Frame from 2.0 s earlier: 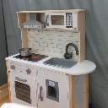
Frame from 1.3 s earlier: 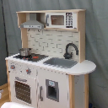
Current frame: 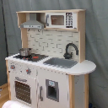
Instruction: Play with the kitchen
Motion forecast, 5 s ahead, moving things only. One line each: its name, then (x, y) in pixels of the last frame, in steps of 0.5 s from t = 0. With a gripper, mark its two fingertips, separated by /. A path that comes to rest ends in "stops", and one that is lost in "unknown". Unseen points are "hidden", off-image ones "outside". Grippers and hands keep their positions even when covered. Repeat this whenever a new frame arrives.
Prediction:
gripper: outside/(2, 87) outside/(2, 87) outside/(2, 88) outside/(3, 89) (3, 78)/(6, 88) (6, 72)/(10, 82) (10, 70)/(13, 80) (12, 72)/(15, 82) (15, 74)/(17, 84) (18, 74)/(19, 84) (18, 74)/(19, 83)

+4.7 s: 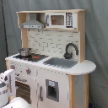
white toy oven door with window: (23, 92) (23, 92) (23, 92) (23, 92) (23, 92) (22, 93) (19, 94) (16, 94) (14, 95) (12, 95) (11, 95)
gripper: (19, 74)/(20, 84) (19, 75)/(19, 84) (22, 75)/(22, 84) (24, 75)/(24, 84) (24, 80)/(24, 80) (22, 80)/(22, 80) (19, 81)/(19, 81) (15, 82)/(15, 82) (13, 83)/(13, 83) (10, 84)/(10, 84) (9, 81)/(10, 90)

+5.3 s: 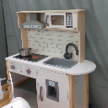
gripper: (6, 79)/(7, 87) outside/(2, 83) outside outside outside outside outside outside outside outside outside

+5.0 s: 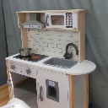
gripper: outside (2, 52)/(2, 60) (8, 53)/(7, 61) (14, 58)/(13, 64) (18, 62)/(17, 68) (21, 65)/(20, 70) (23, 68)/(23, 73) (23, 71)/(24, 76) (22, 74)/(24, 79) (22, 79)/(24, 84) (23, 83)/(23, 83)

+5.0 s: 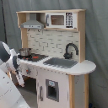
white toy oven door with window: (11, 95) hidden hidden hidden hidden hidden hidden hidden (3, 92) stops
gripper: (23, 83)/(23, 83) (23, 85)/(23, 85) (22, 88)/(22, 88) (20, 90)/(20, 90) (17, 91)/(17, 91) (12, 93)/(12, 93) (6, 93)/(6, 93) (5, 86)/(5, 90) (6, 77)/(7, 85) (7, 72)/(8, 80) (8, 69)/(10, 77)

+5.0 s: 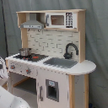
gripper: (8, 69)/(10, 77) (7, 66)/(10, 73) (6, 63)/(9, 69) (3, 61)/(7, 67) (0, 59)/(5, 65) outside/(3, 63) outside/(2, 62) (1, 59)/(6, 63) (3, 59)/(9, 63) (5, 58)/(11, 61) (7, 55)/(14, 57)

